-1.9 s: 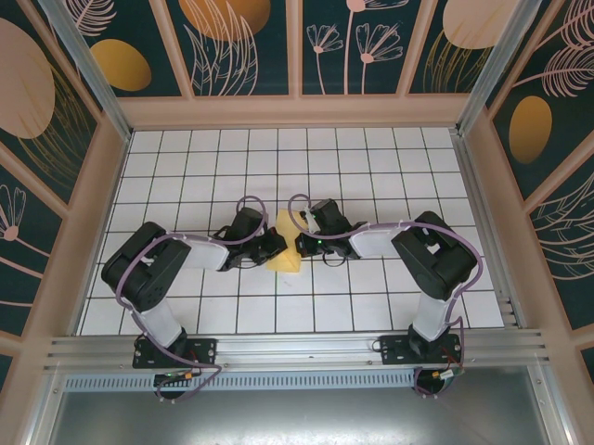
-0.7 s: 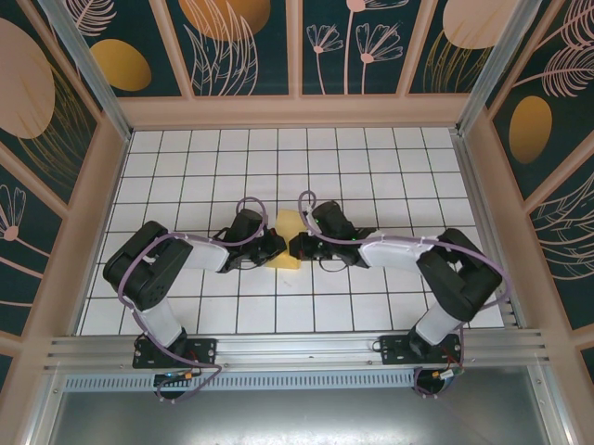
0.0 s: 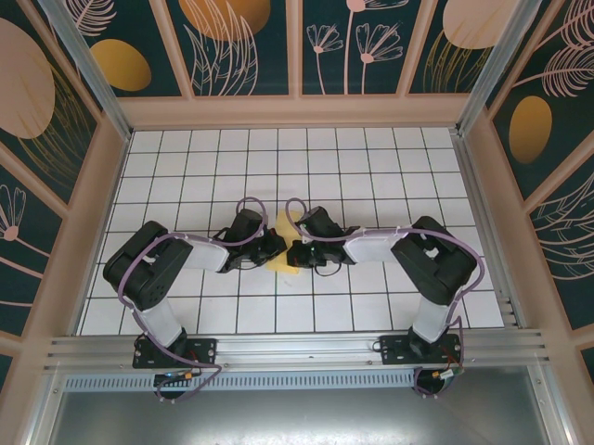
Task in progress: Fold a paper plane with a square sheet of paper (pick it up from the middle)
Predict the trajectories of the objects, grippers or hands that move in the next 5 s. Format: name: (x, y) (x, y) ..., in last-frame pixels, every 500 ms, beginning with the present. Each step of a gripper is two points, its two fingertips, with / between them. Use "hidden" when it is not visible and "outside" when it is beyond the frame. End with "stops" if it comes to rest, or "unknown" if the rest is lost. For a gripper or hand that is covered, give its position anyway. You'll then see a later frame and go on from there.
robot's right gripper: (289, 261)/(289, 261) (290, 261)/(290, 261) (292, 262)/(292, 262) (293, 263)/(293, 263) (287, 260)/(287, 260) (292, 266)/(292, 266) (295, 272)/(295, 272) (298, 274)/(298, 274) (293, 266)/(294, 266) (300, 272)/(300, 272) (290, 253)/(290, 253)

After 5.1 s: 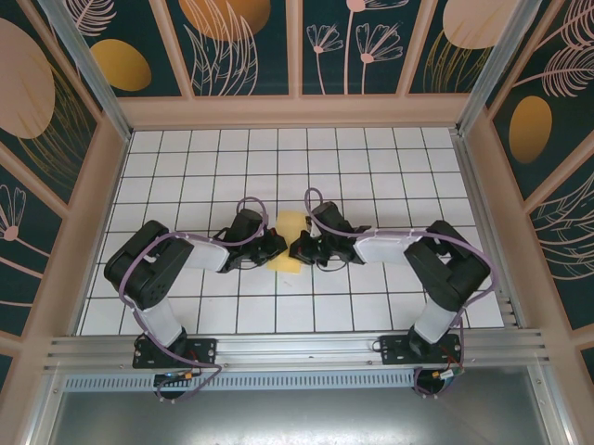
robot's left gripper: (286, 247)/(286, 247) (285, 248)/(287, 247) (288, 248)/(289, 248) (287, 249)/(287, 248) (278, 239)/(278, 239) (270, 232)/(270, 232) (276, 222)/(276, 222) (282, 241)/(282, 241) (277, 237)/(277, 237) (270, 231)/(270, 231) (277, 226)/(278, 226)

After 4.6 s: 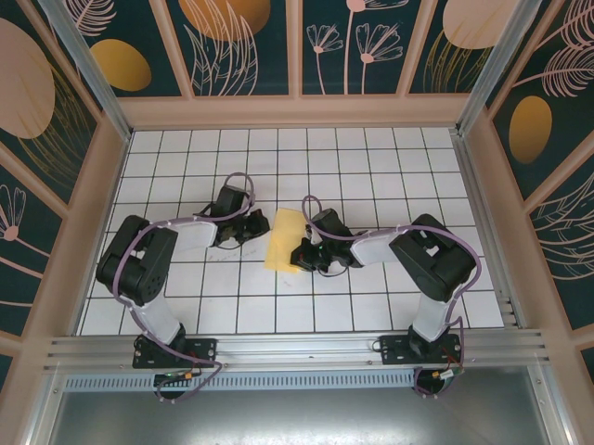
yellow paper sheet: (287, 241) (287, 241) (286, 241) (285, 241) (286, 241) (285, 241) (283, 241) (283, 241) (283, 241) (291, 231) (311, 205)
robot's left gripper: (268, 228)/(268, 227) (282, 229)/(282, 229) (281, 239)/(281, 239) (281, 239)/(281, 239) (280, 239)/(281, 239) (279, 239)/(280, 239) (278, 239)/(278, 239) (278, 239)/(278, 239) (277, 239)/(278, 239) (266, 222)/(269, 221) (226, 214)/(237, 208)
robot's right gripper: (292, 264)/(292, 264) (291, 264)/(291, 264) (291, 263)/(291, 263) (286, 259)/(286, 259) (295, 271)/(295, 271) (304, 263)/(306, 264) (295, 251)/(300, 254) (293, 249)/(298, 253) (288, 243)/(292, 247) (290, 246)/(291, 247) (305, 217)/(305, 217)

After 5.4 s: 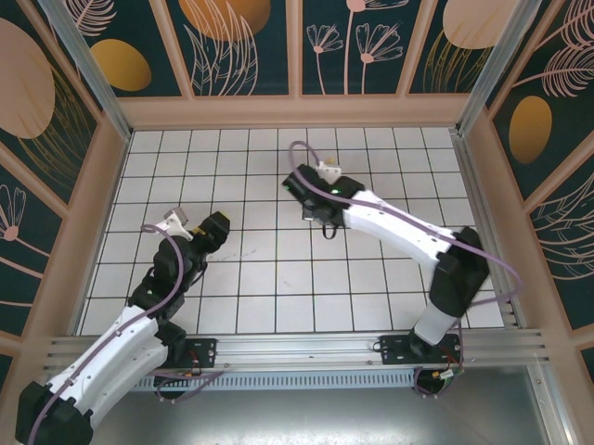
yellow paper sheet: (328, 184) (323, 226) (307, 237) (303, 239) (304, 242) stops
robot's left gripper: (206, 225)/(222, 213) (180, 229)/(196, 213) (188, 232)/(204, 216) (217, 231)/(237, 218) (244, 231)/(259, 223) (277, 224)/(284, 222) (290, 222)/(296, 220) (290, 229)/(296, 227) stops
robot's right gripper: (326, 205)/(326, 205) (321, 233)/(321, 233) (284, 242)/(298, 243) (295, 243)/(296, 244) (295, 252)/(296, 253) (317, 226)/(328, 236) (323, 245)/(333, 253) (316, 247)/(326, 255) (312, 247)/(322, 255) (312, 243)/(320, 250) (311, 243)/(315, 247)

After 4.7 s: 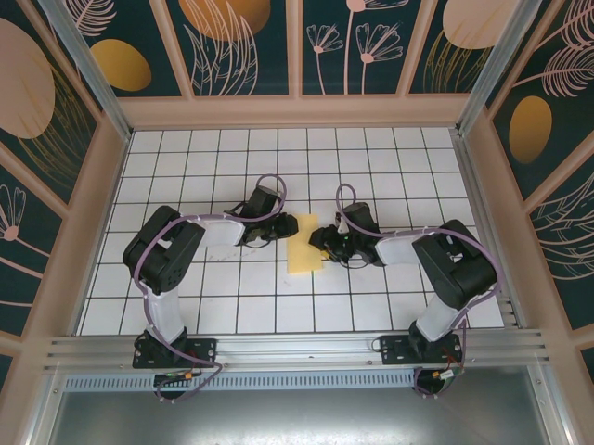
yellow paper sheet: (303, 244) (300, 245) (296, 246) (292, 248) (292, 248) (292, 248) (293, 247) (293, 247) (292, 250) stops
robot's left gripper: (289, 229)/(295, 228) (277, 234)/(287, 232) (262, 238)/(275, 238) (292, 264)/(310, 273) (295, 265)/(311, 277) (297, 265)/(307, 273) (302, 269)/(302, 269) (301, 268)/(301, 268) (297, 269)/(297, 269) (295, 268)/(295, 268) (290, 265)/(290, 265)
robot's right gripper: (309, 242)/(317, 249) (312, 247)/(312, 248) (306, 250)/(307, 251) (305, 250)/(306, 252) (305, 251)/(306, 252) (305, 250)/(307, 252) (306, 250)/(308, 252) (315, 230)/(321, 236) (304, 222)/(306, 223) (294, 229)/(296, 230) (298, 234)/(300, 234)

